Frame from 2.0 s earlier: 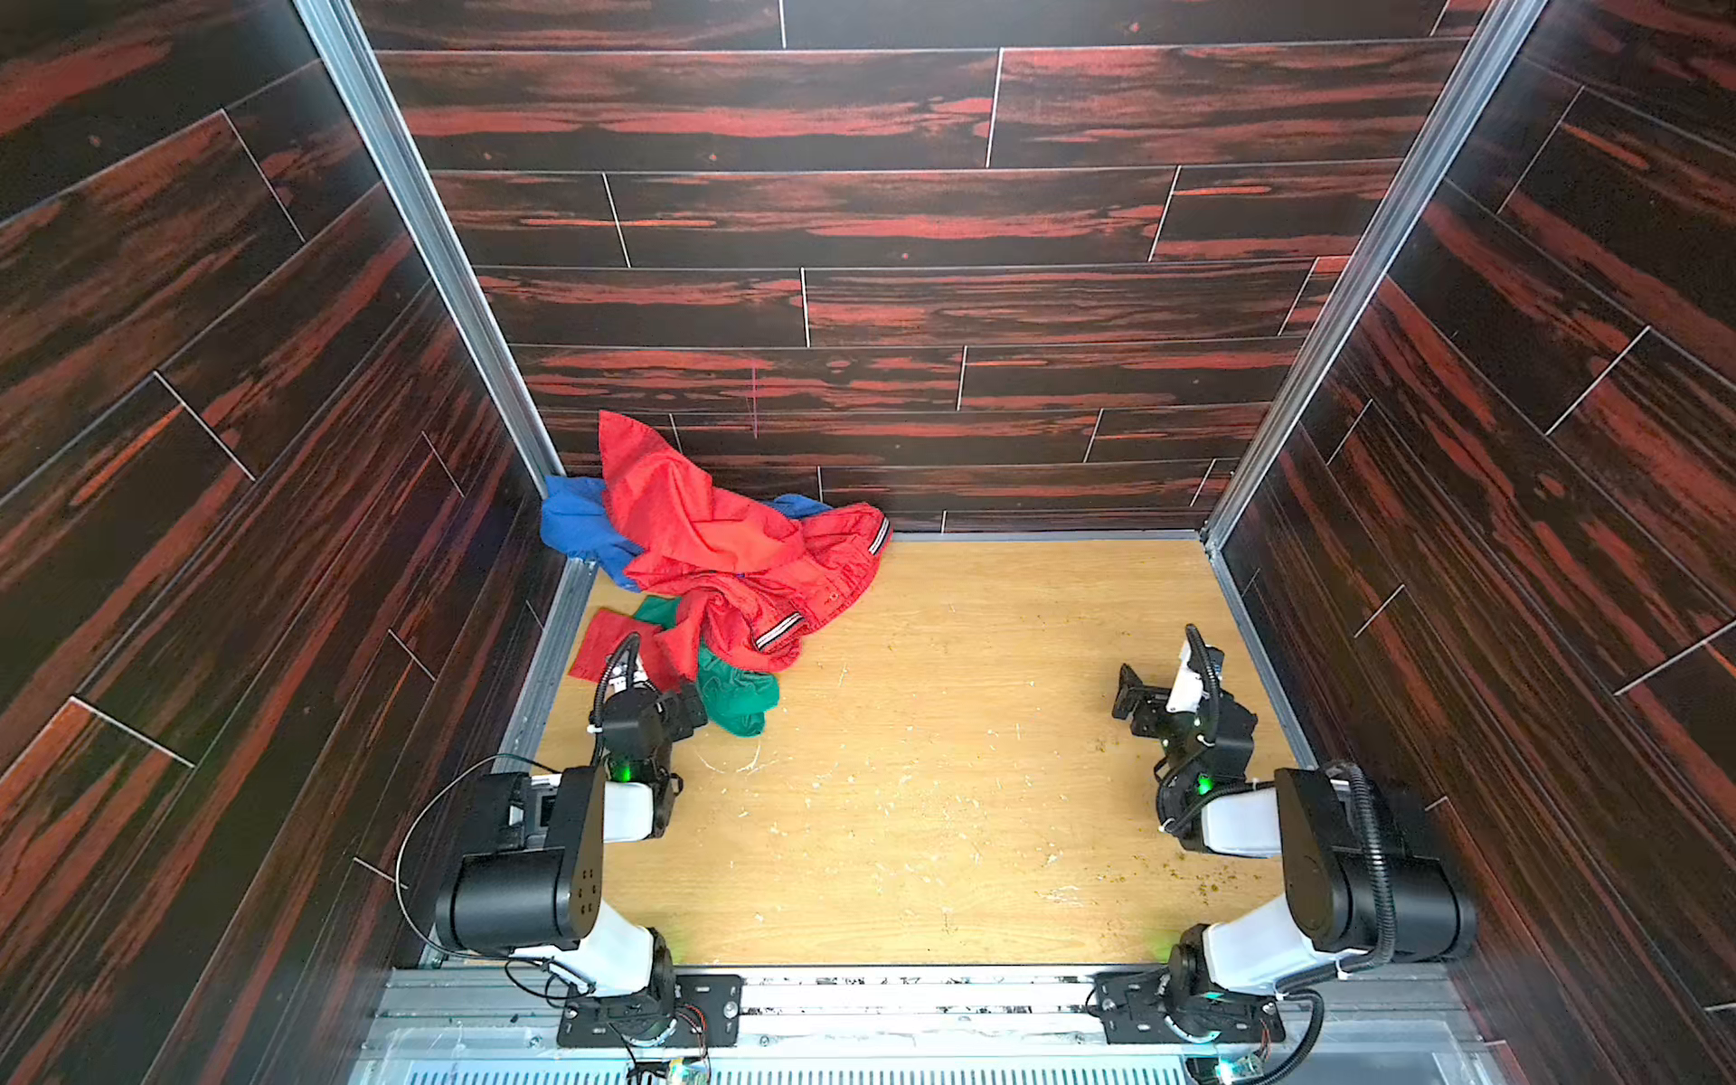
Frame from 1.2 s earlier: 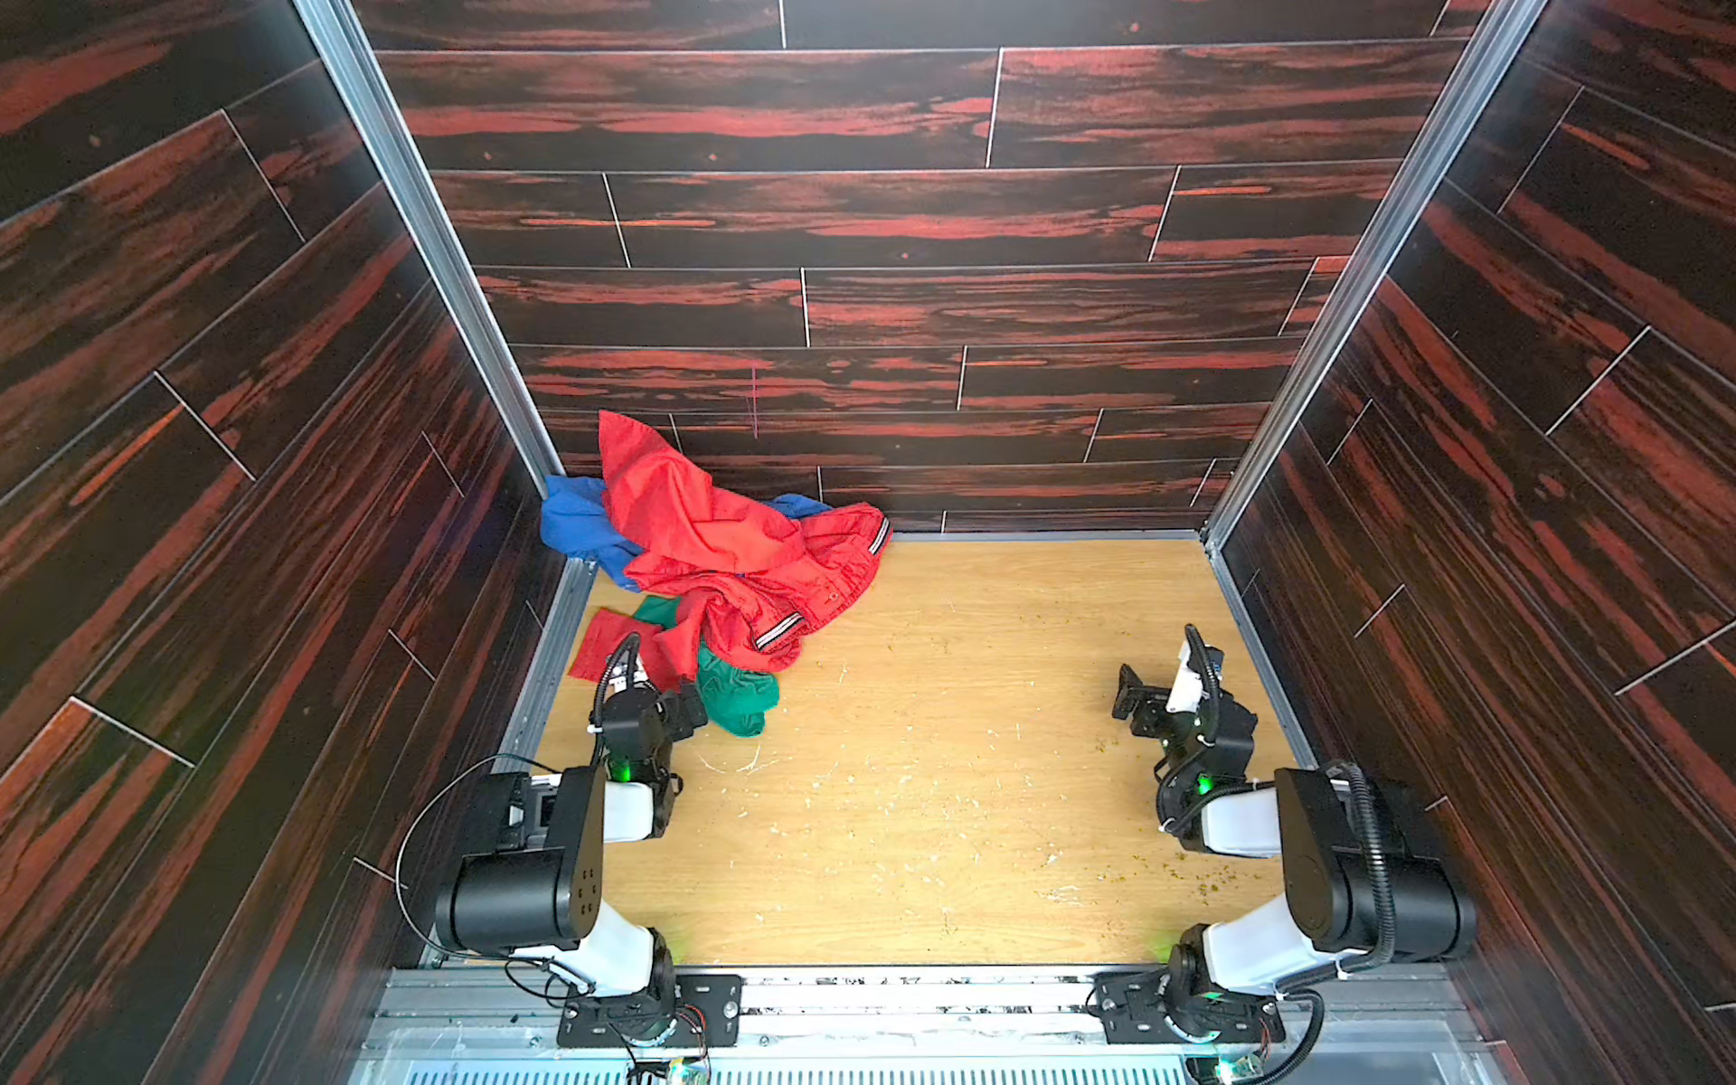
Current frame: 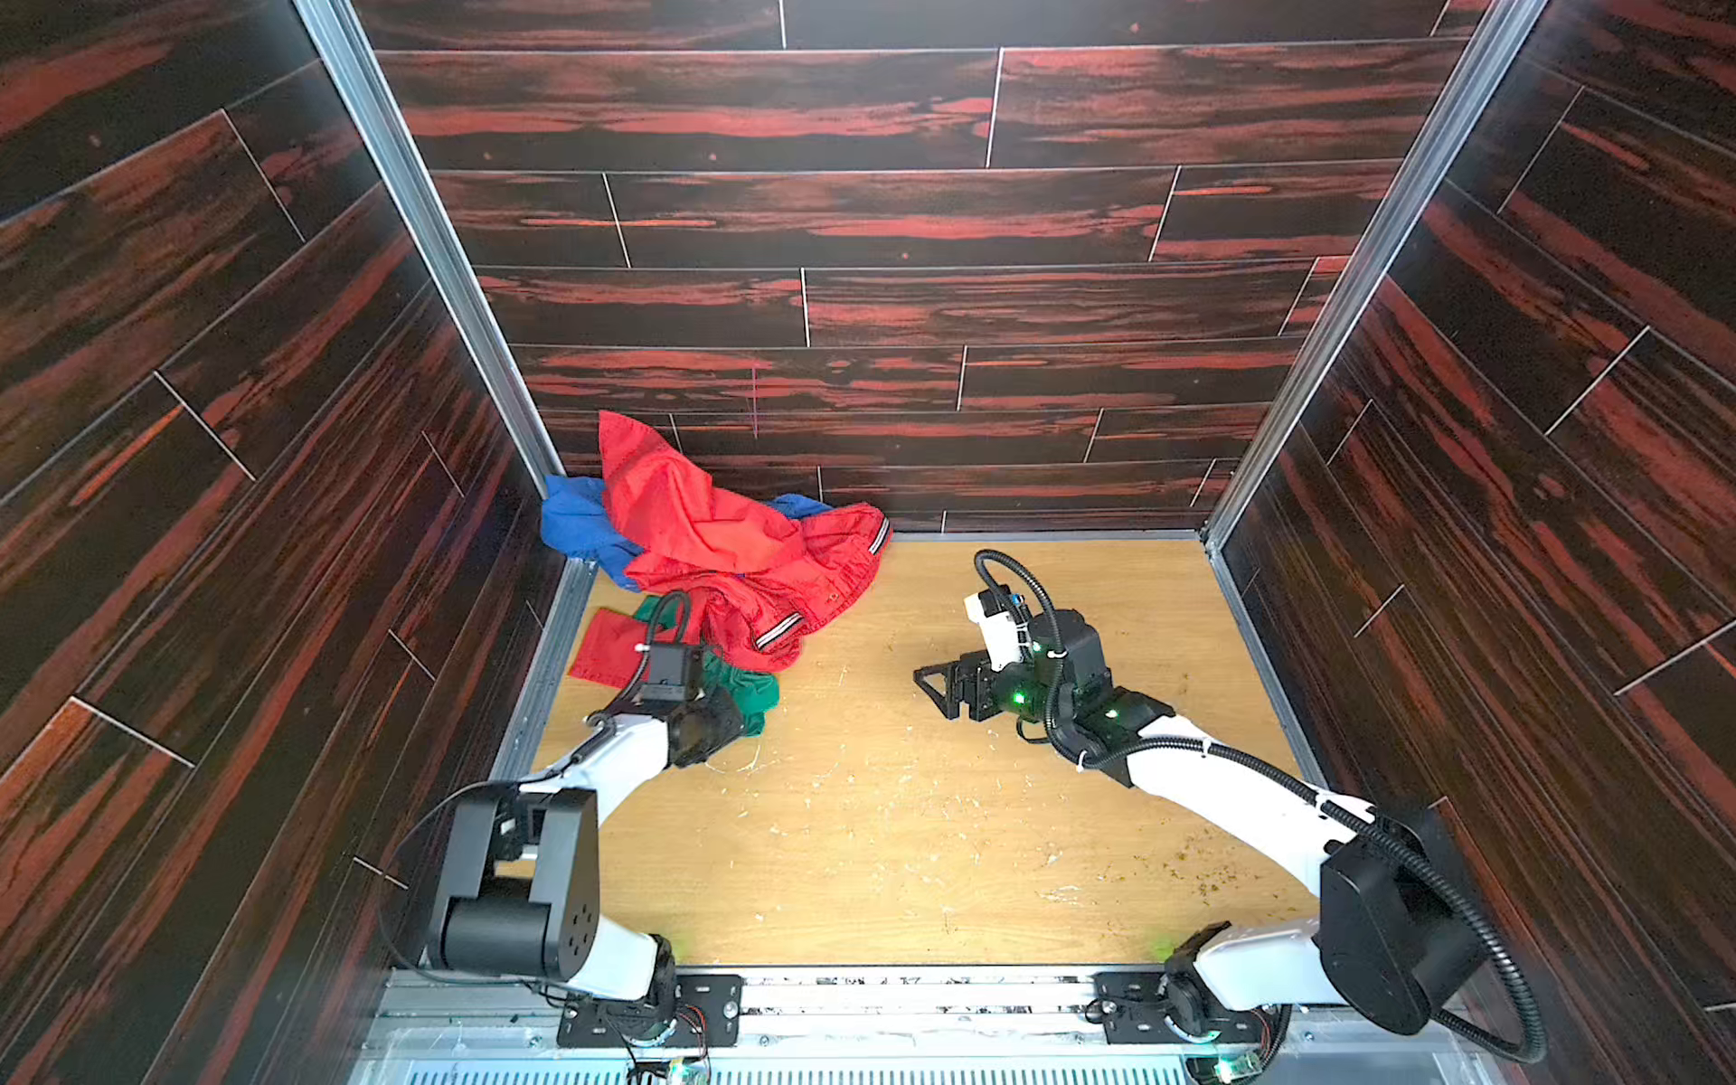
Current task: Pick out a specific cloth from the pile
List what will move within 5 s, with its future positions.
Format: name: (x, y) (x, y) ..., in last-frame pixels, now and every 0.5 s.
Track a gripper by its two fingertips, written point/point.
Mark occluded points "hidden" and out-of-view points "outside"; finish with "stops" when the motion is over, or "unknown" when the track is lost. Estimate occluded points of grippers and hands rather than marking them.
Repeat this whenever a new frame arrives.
green cloth: (711, 667) (711, 667) (711, 667) (733, 626) (818, 500) (987, 581) (1021, 623) (1017, 627) (1008, 627) (1125, 473) (1157, 470)
robot's left gripper: (720, 734)/(741, 721) (738, 738)/(758, 725) (740, 739)/(760, 726) (740, 600)/(741, 599) (839, 209)/(841, 208) (1043, 415)/(1045, 415) (964, 548)/(1019, 545) (815, 585)/(880, 586) (811, 632)/(875, 638) stops
robot's right gripper: (916, 676)/(959, 662) (922, 684)/(967, 668) (920, 684)/(966, 668) (920, 683)/(966, 668) (1009, 684)/(1058, 699) (1064, 685)/(1118, 706) (1056, 669)/(1105, 690) (1018, 671)/(1055, 680) (1037, 678)/(1039, 679) (1230, 357)/(1232, 358) (1231, 351)/(1234, 352)

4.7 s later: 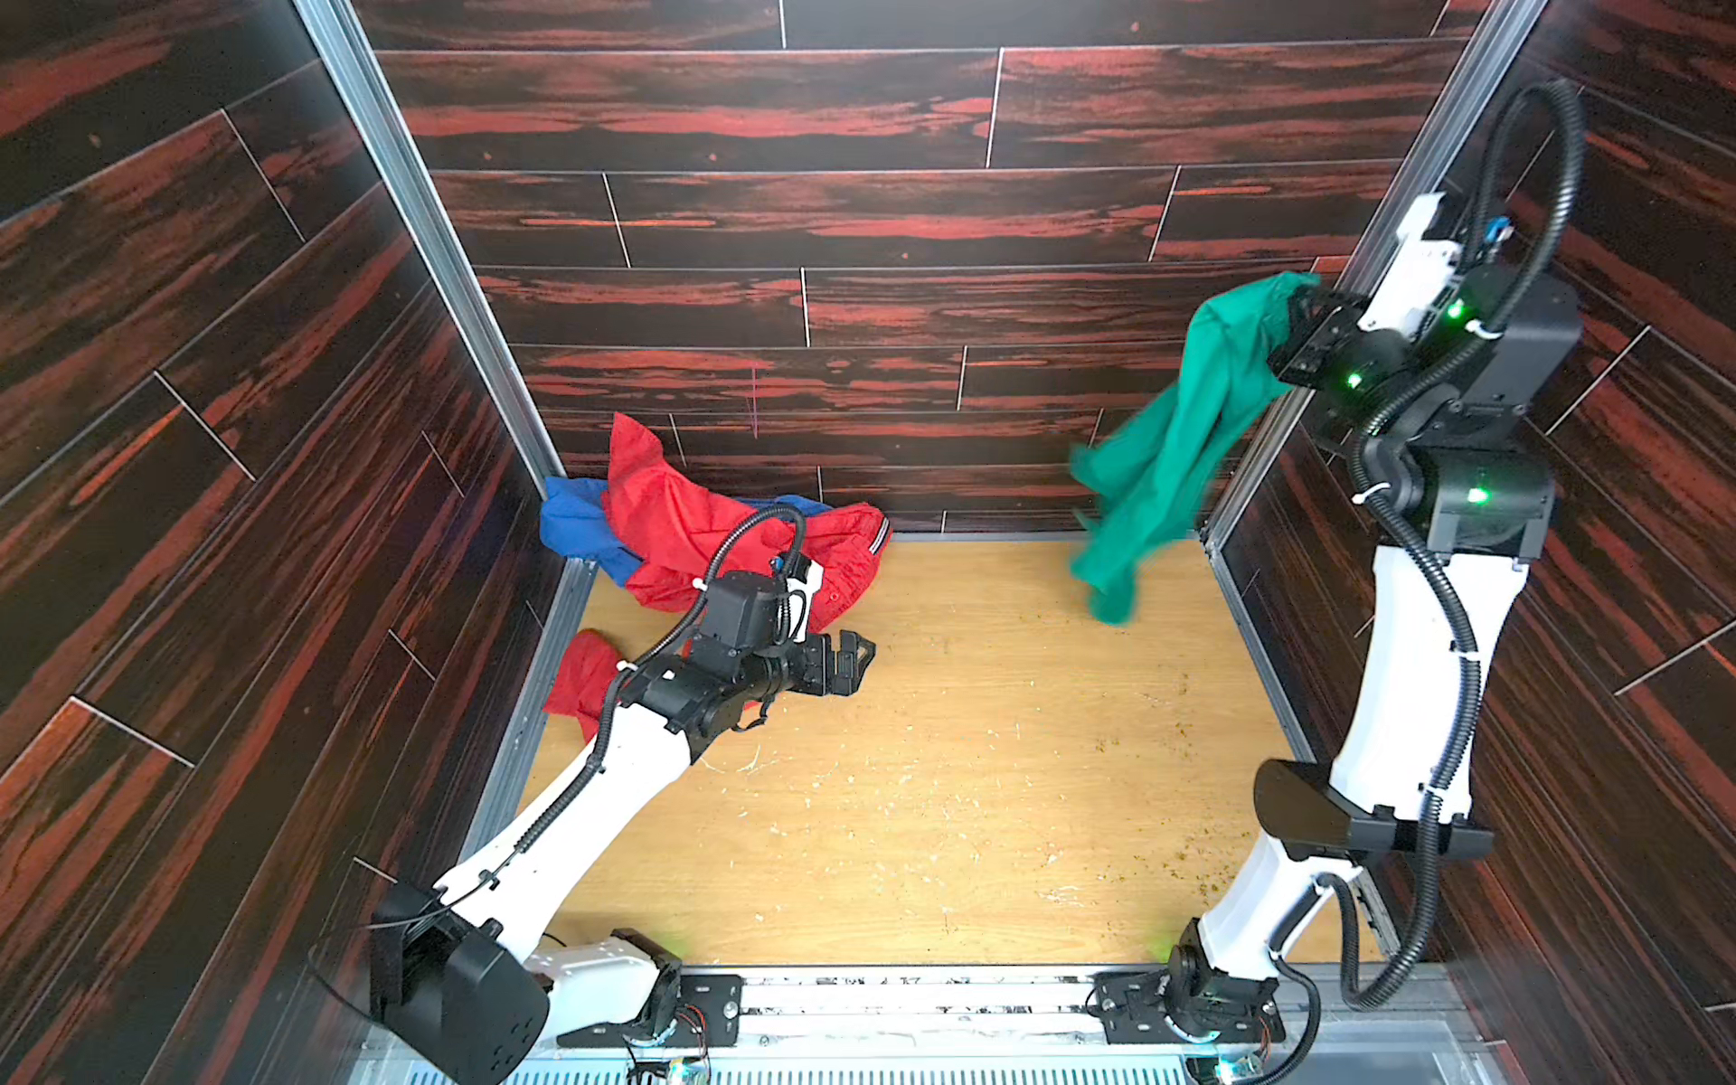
green cloth: (1183, 439) (1140, 491) (1118, 540) (1154, 579) (1120, 612) (1140, 633) (1133, 635) (1129, 617) (1126, 594) stops
robot's left gripper: (809, 641)/(872, 649) (801, 640)/(865, 647) (802, 644)/(866, 652) (830, 645)/(889, 656) (835, 645)/(894, 658) (848, 649)/(906, 663) (861, 645)/(917, 663) (860, 646)/(917, 666) (862, 642)/(918, 665) (749, 597)/(825, 615) (629, 723)/(699, 714)
robot's right gripper: (1297, 296)/(1300, 297) (1215, 361)/(1217, 362) (1231, 438)/(1233, 439) (1207, 457)/(1209, 458) (1162, 538)/(1163, 540) (1211, 594)/(1213, 595) (1124, 652)/(1126, 653) (1094, 610)/(1141, 626) (1094, 598)/(1142, 616) (1130, 575)/(1188, 593) (1126, 725)/(1187, 740)

